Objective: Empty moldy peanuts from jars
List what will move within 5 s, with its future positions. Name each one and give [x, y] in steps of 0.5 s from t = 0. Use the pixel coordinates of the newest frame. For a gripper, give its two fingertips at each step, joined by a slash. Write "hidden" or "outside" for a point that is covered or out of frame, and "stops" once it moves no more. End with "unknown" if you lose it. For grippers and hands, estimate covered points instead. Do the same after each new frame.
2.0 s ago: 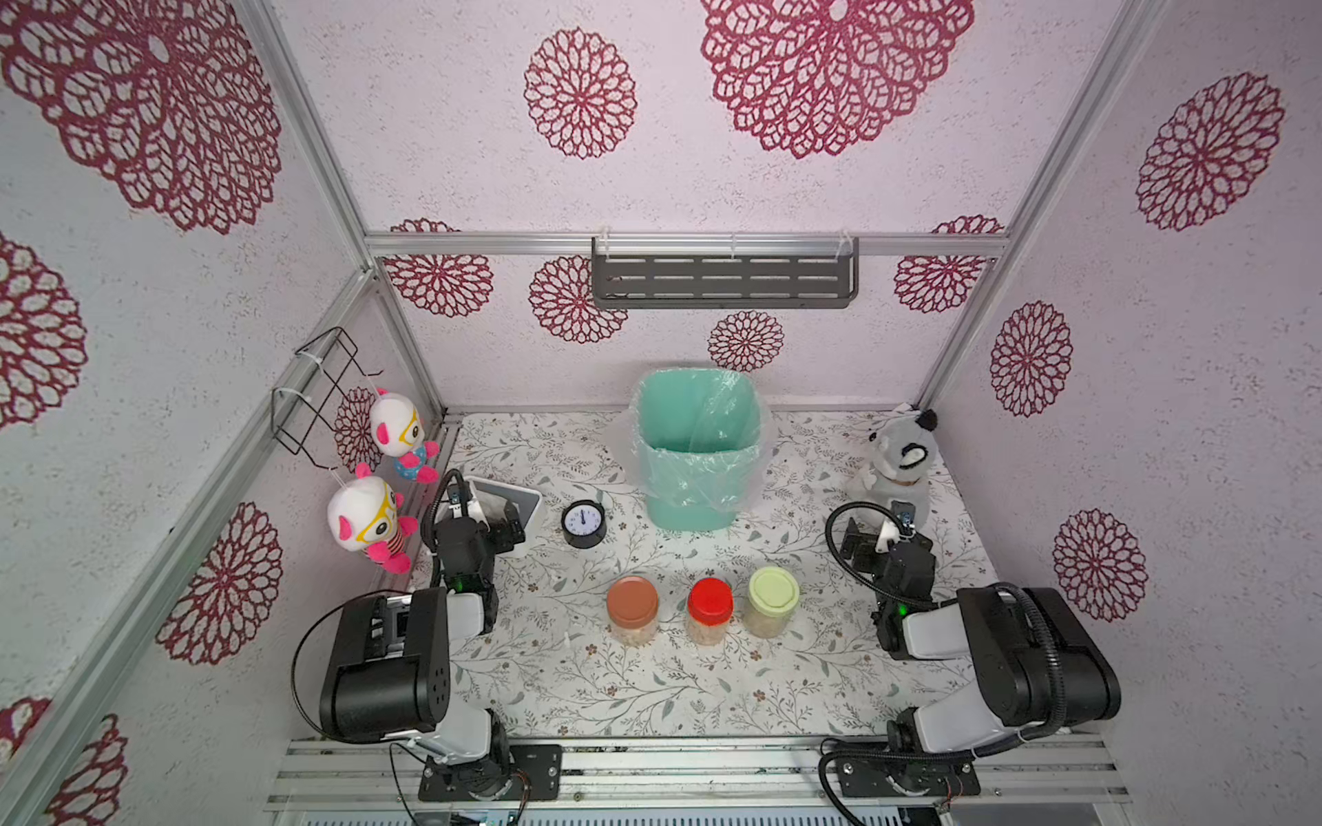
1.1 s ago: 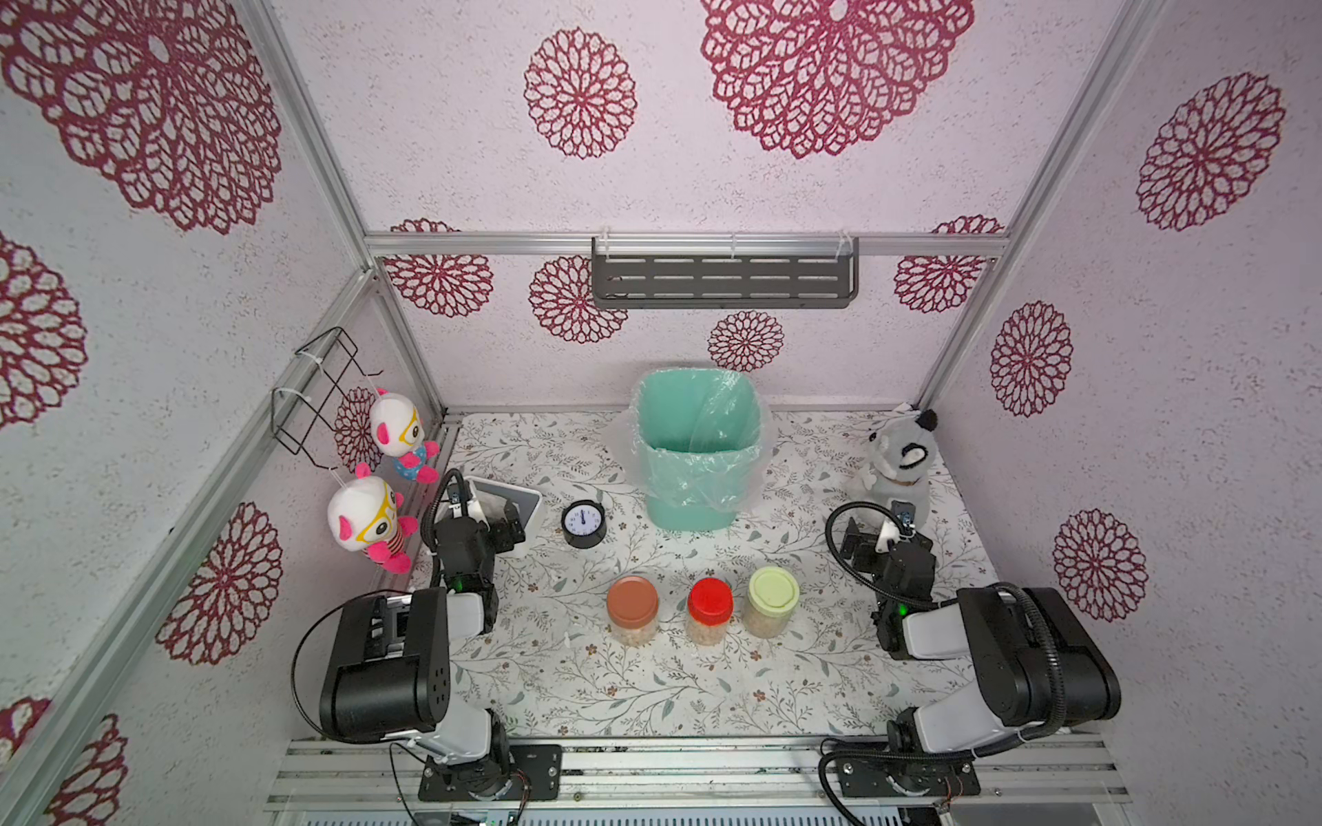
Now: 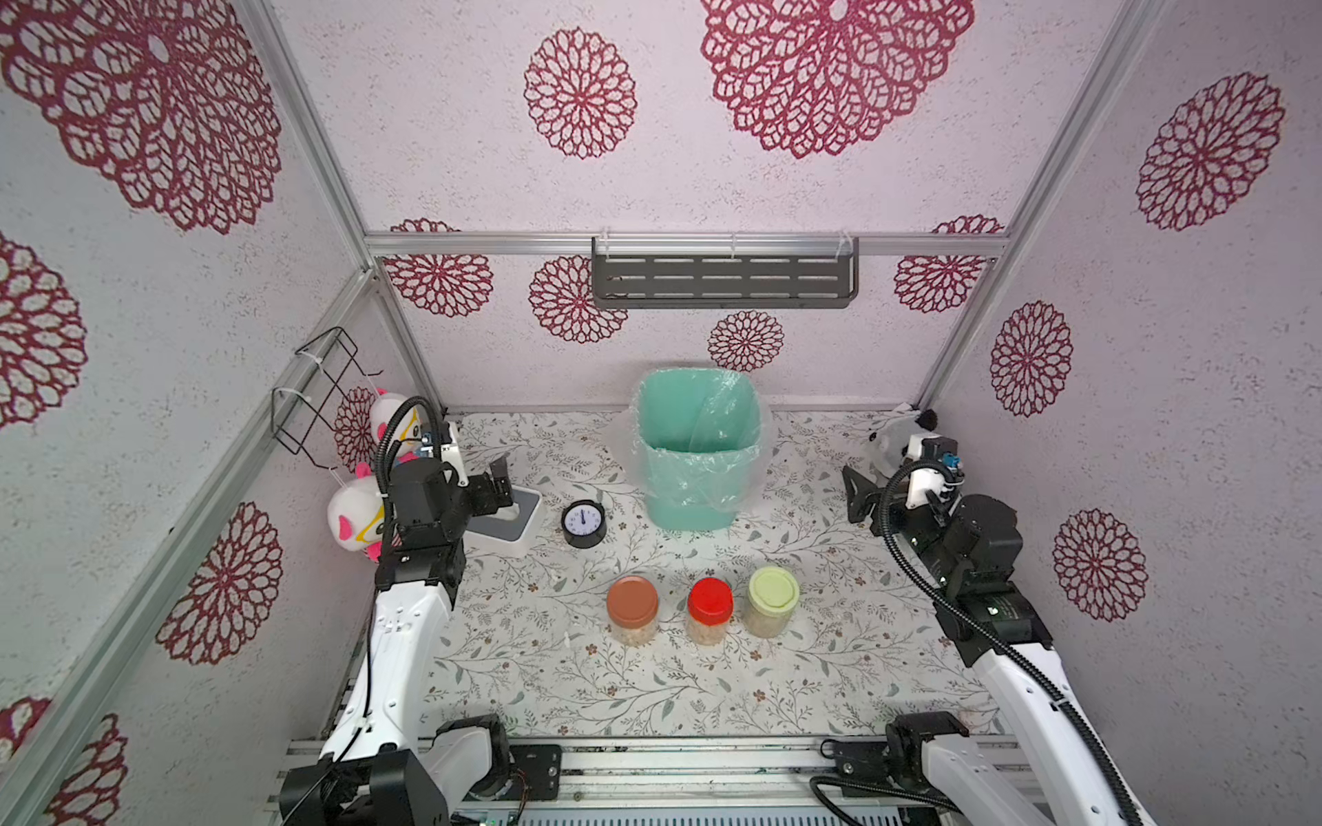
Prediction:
clear peanut jar: [632, 617] [632, 617] [632, 617] [632, 617] [632, 617] [631, 617] [636, 610] [648, 587] [657, 551] [665, 515] [667, 485]
brown jar lid: [632, 601] [632, 601] [632, 601] [632, 601] [632, 601] [630, 599] [635, 590] [652, 565] [666, 527] [675, 488] [677, 456]
robot's left gripper: [447, 470]/[504, 463] [456, 489]/[510, 480] [455, 496]/[509, 487] [451, 502]/[506, 492] [449, 506]/[504, 496] [449, 506]/[504, 496] [451, 506]/[505, 496] [459, 497]/[513, 489] [497, 475]/[547, 487] [558, 479]/[596, 510] [600, 485]/[632, 522]
robot's right gripper: [842, 471]/[899, 463] [718, 541]/[750, 500] [645, 615]/[666, 564] [622, 630]/[642, 579] [624, 631]/[645, 580] [620, 622]/[640, 577] [619, 617]/[640, 574] [637, 594]/[662, 557] [650, 548]/[678, 514] [666, 506]/[695, 475] [659, 471]/[688, 442]

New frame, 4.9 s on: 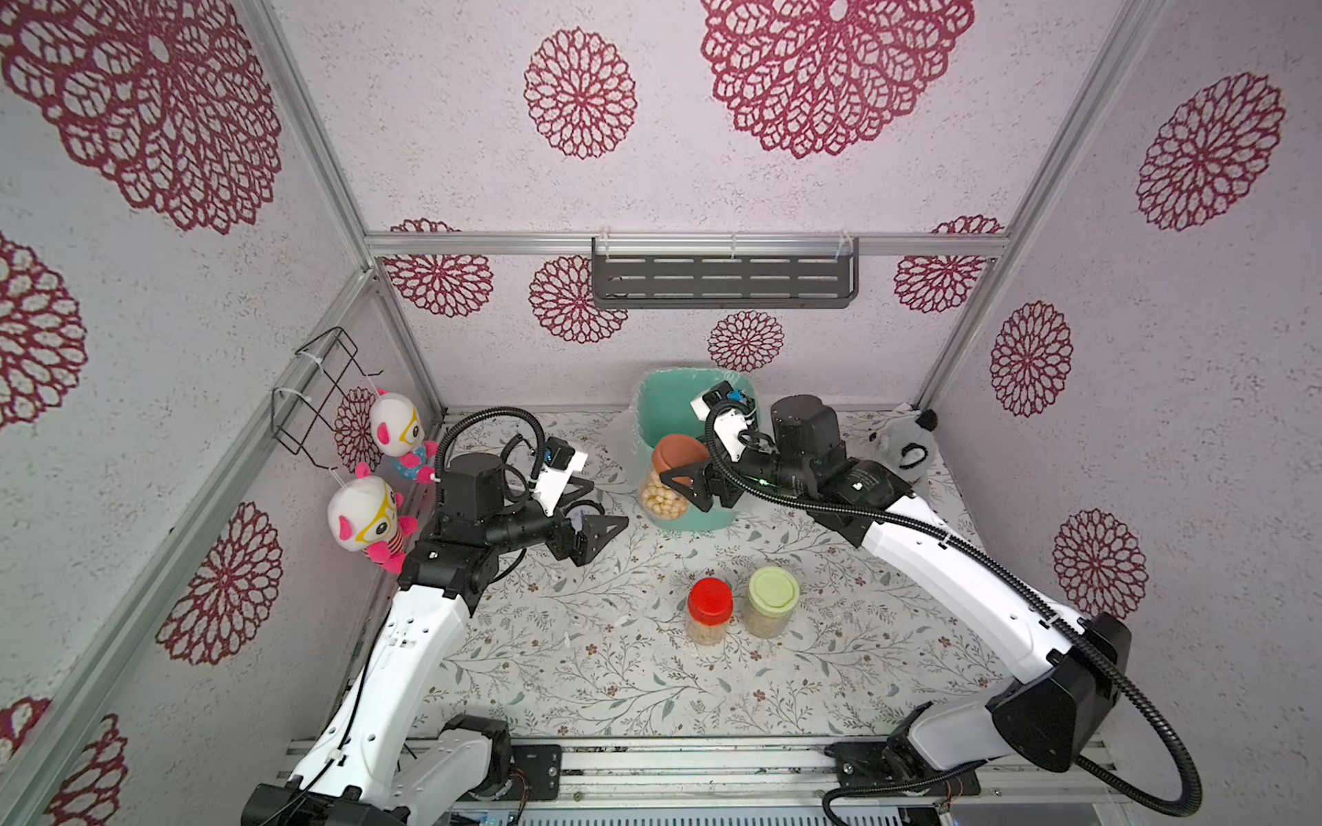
clear peanut jar: [669, 485] [658, 482] [647, 480] [638, 477] [633, 477] [632, 479] [630, 487] stops
brown jar lid: [680, 456] [667, 455] [655, 454] [649, 451] [647, 450] [647, 452] [650, 460] stops
robot's left gripper: [595, 487]/[627, 523] [614, 480]/[647, 517] [624, 478]/[658, 515] [623, 467]/[659, 503] [623, 466]/[660, 501] [626, 466]/[659, 498] [627, 473]/[659, 507] [628, 477]/[655, 514] stops
robot's right gripper: [663, 475]/[692, 444] [647, 474]/[674, 449] [639, 468]/[665, 445] [635, 461]/[659, 441] [632, 461]/[654, 445] [632, 461]/[652, 446] [640, 467]/[657, 453] [644, 474]/[658, 452] [648, 461]/[664, 441] [630, 474]/[648, 457] [627, 475]/[645, 457]

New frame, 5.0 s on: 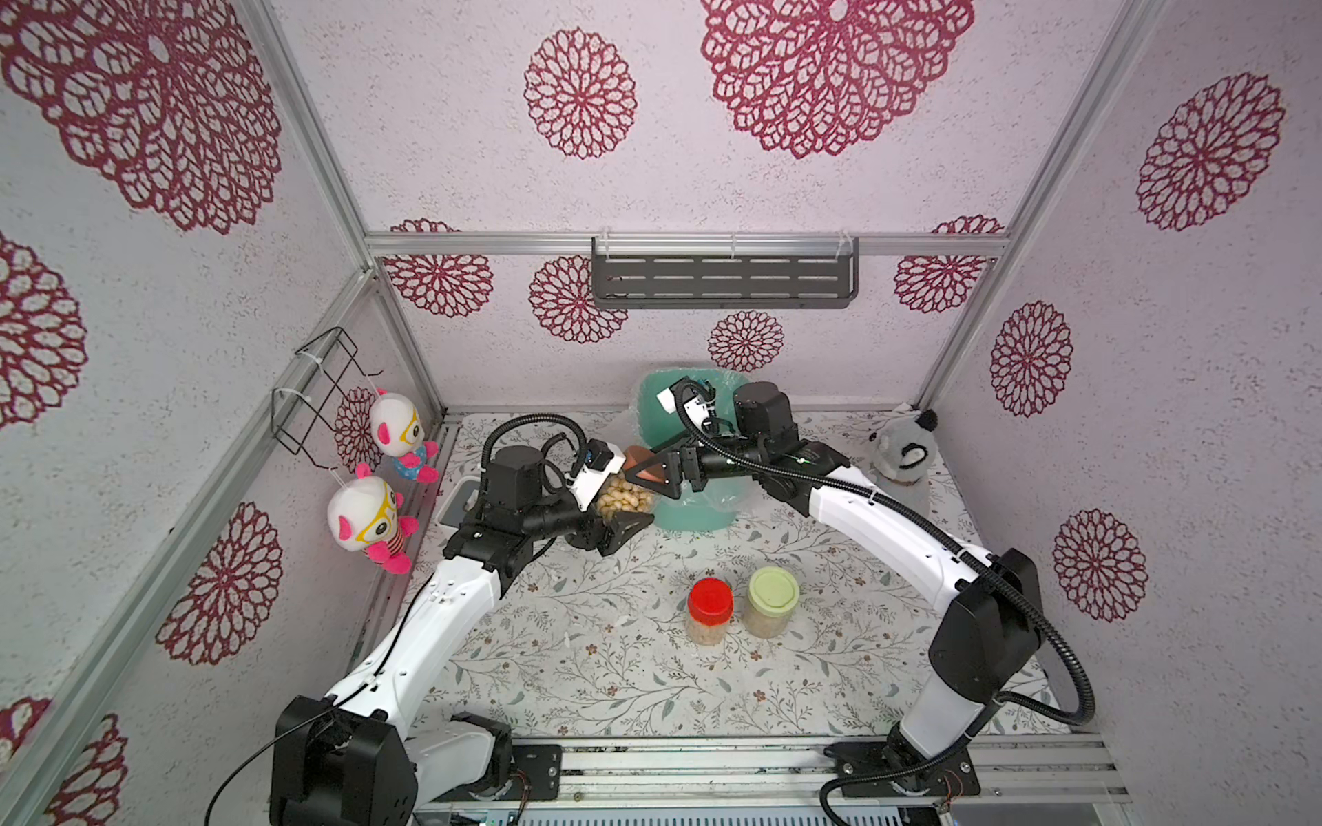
robot's right gripper: [627, 475]/[645, 457] [629, 472]/[643, 457] [647, 494]/[650, 462] [660, 509]/[653, 466] [652, 502]/[651, 457] [631, 464]/[653, 447] [625, 466]/[652, 456] [628, 471]/[650, 458] [650, 496]/[657, 462] [667, 500]/[663, 459] [663, 472]/[668, 433]

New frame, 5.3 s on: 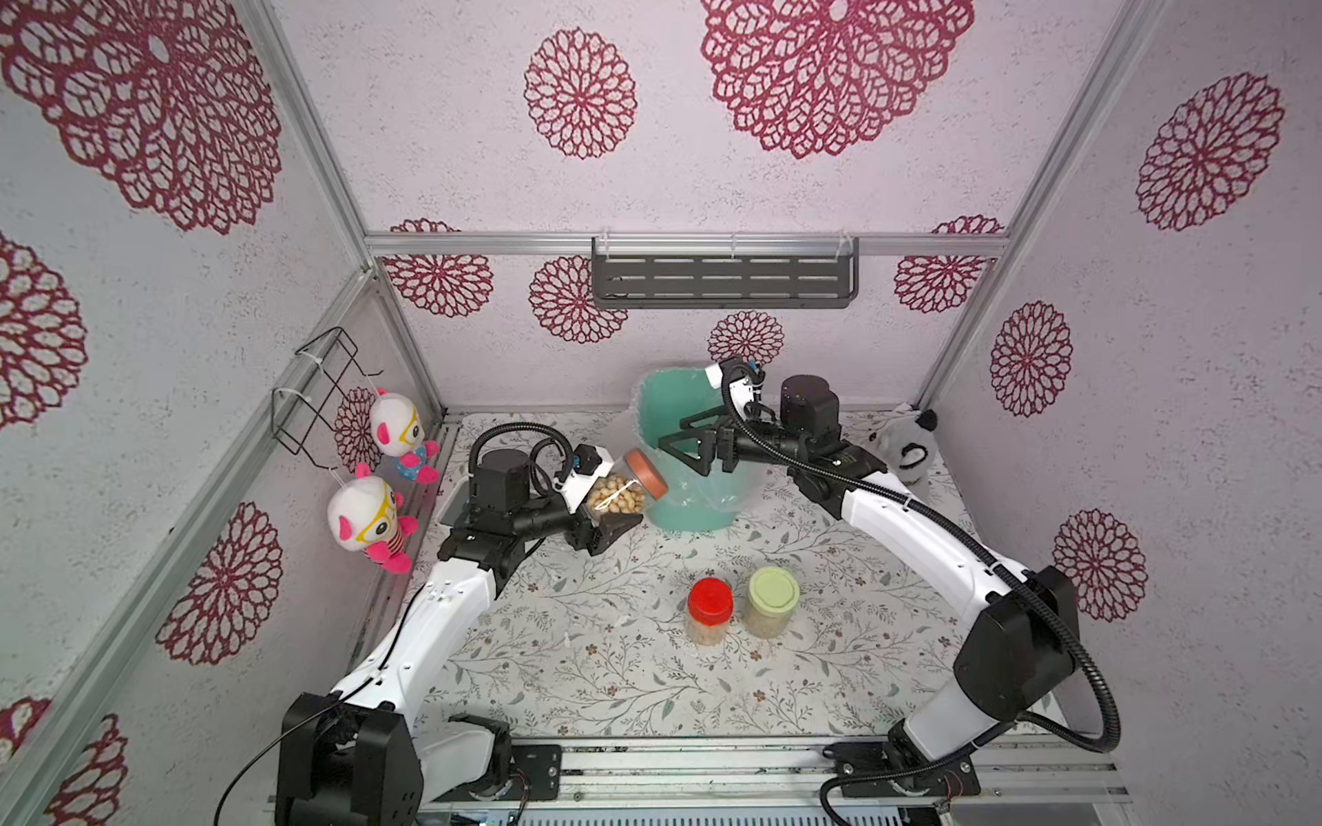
clear peanut jar: [620, 489] [614, 479] [614, 481] [613, 480] [612, 479] [614, 481] [616, 485] [619, 488] [622, 491] [610, 477] [576, 453]
brown jar lid: [647, 473] [640, 458] [638, 460] [637, 460] [637, 458] [640, 458] [643, 462] [649, 464] [671, 445] [678, 460] [654, 534]
robot's left gripper: [616, 477]/[640, 517] [611, 463]/[639, 504] [610, 464]/[638, 505] [609, 463]/[638, 504] [609, 462]/[638, 503] [609, 462]/[638, 503] [612, 465]/[639, 507] [616, 467]/[641, 511] [618, 474]/[641, 517] [607, 463]/[635, 503] [560, 440]/[601, 467]
robot's right gripper: [661, 441]/[681, 423] [641, 440]/[667, 435] [628, 453]/[656, 449] [628, 458]/[651, 454] [626, 454]/[647, 454] [634, 452]/[648, 452] [637, 460]/[649, 450] [647, 469]/[650, 447] [678, 457]/[677, 427] [678, 480]/[681, 438] [648, 566]/[655, 516]

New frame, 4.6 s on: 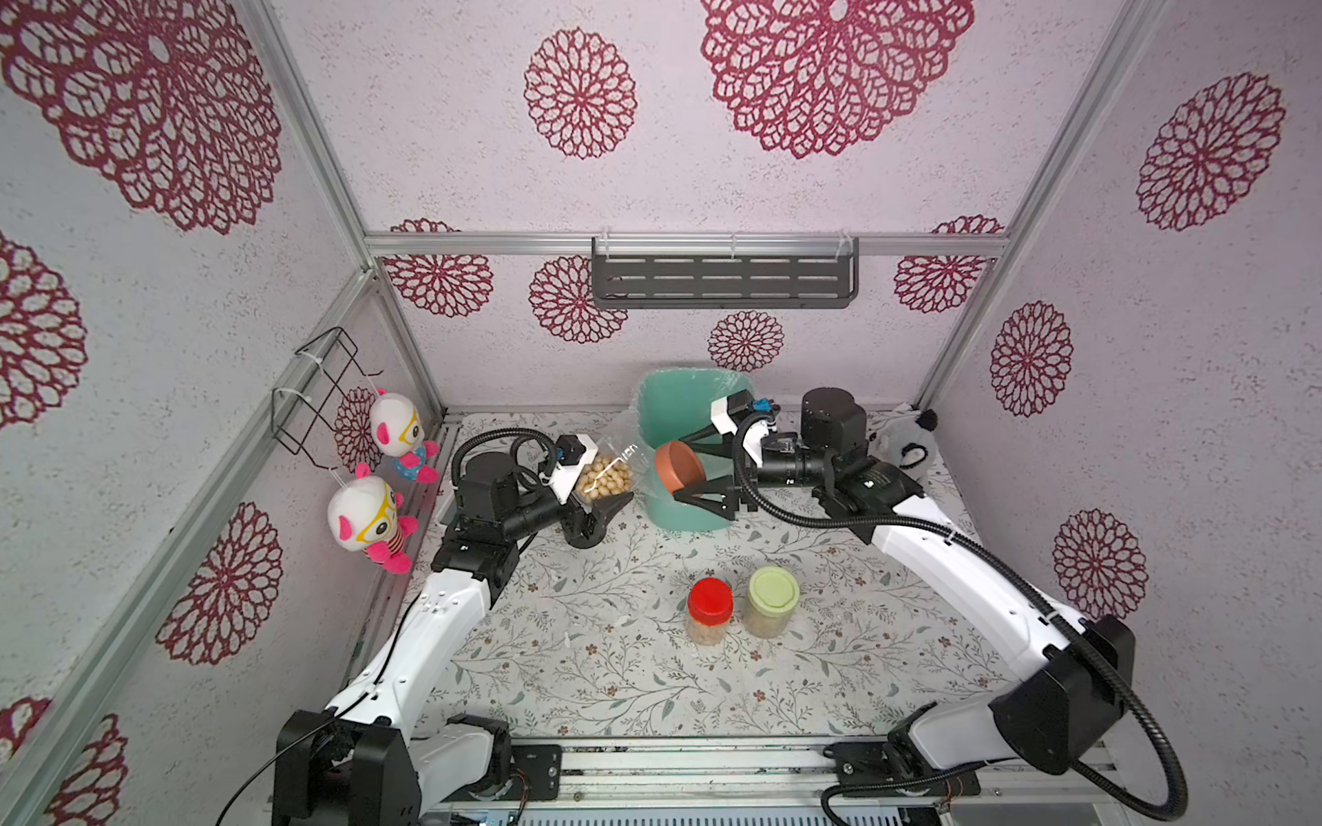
clear peanut jar: [607, 473] [568, 448] [553, 446] [537, 443] [531, 442] [531, 442] [532, 438] [538, 423] [552, 402] [587, 382] [628, 387]
brown jar lid: [678, 467] [649, 551] [635, 593] [621, 634] [617, 650] stops
robot's left gripper: [599, 456]/[630, 494] [552, 436]/[594, 461] [518, 432]/[565, 447] [509, 434]/[558, 447] [506, 435]/[554, 447] [506, 436]/[555, 449] [510, 437]/[557, 451] [518, 418]/[564, 440] [537, 389]/[577, 424] [580, 369]/[610, 410] [622, 368]/[641, 415]
robot's right gripper: [674, 493]/[678, 447] [642, 581]/[649, 530] [620, 640]/[626, 591] [615, 672]/[619, 624] [615, 674]/[619, 624] [610, 673]/[616, 616] [592, 622]/[608, 563] [623, 548]/[657, 497] [689, 486]/[735, 454] [733, 475]/[778, 458] [748, 470]/[793, 456]

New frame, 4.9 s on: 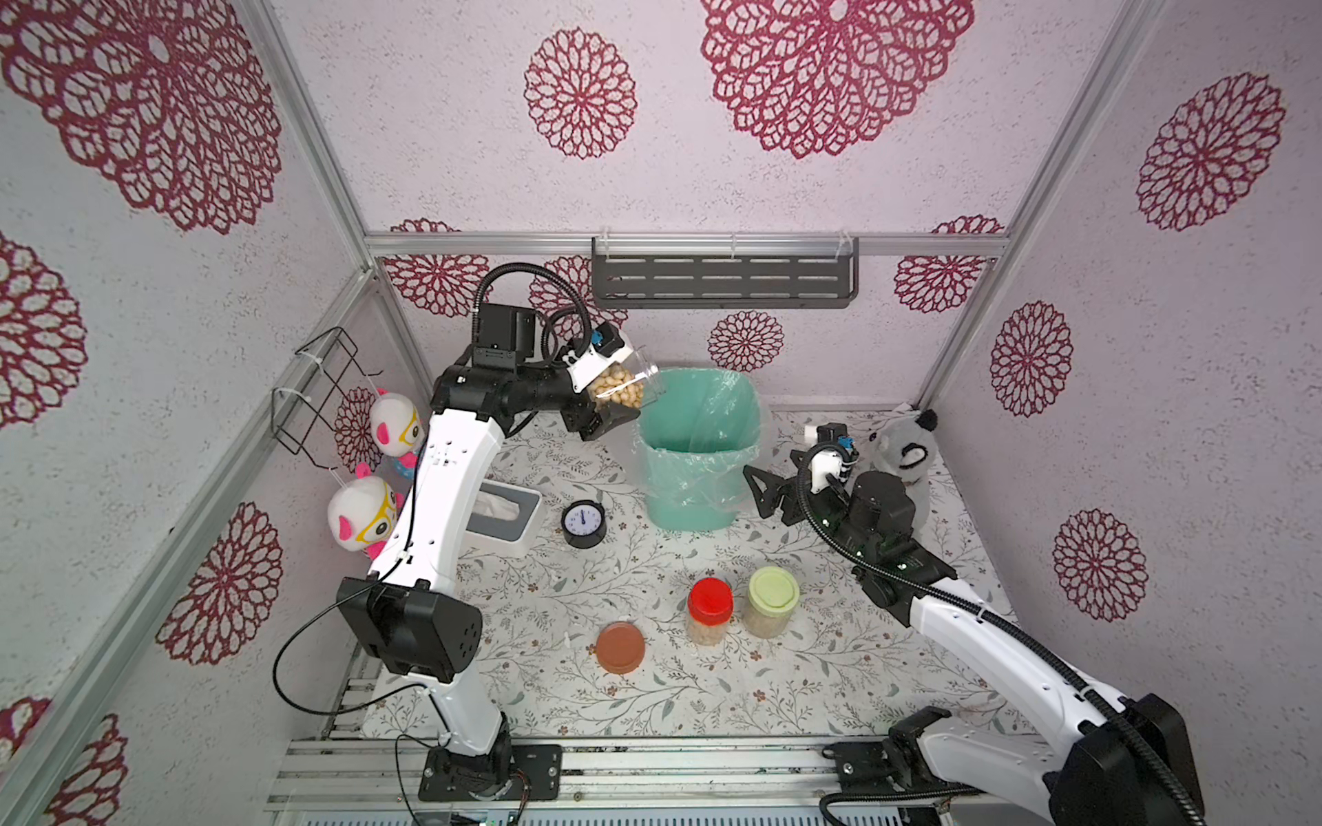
clear peanut jar: [624, 384] [646, 400] [669, 416] [680, 423] [689, 428] [696, 431] [699, 432] [700, 432] [697, 426] [674, 404] [637, 380]
robot's left gripper: [617, 368]/[638, 414] [645, 387]/[656, 437] [656, 388]/[659, 439] [667, 382]/[660, 433] [673, 389]/[656, 436] [683, 384]/[656, 426] [687, 377]/[656, 416] [690, 377]/[658, 414] [690, 373]/[658, 411] [651, 362]/[653, 411] [611, 354]/[653, 389]

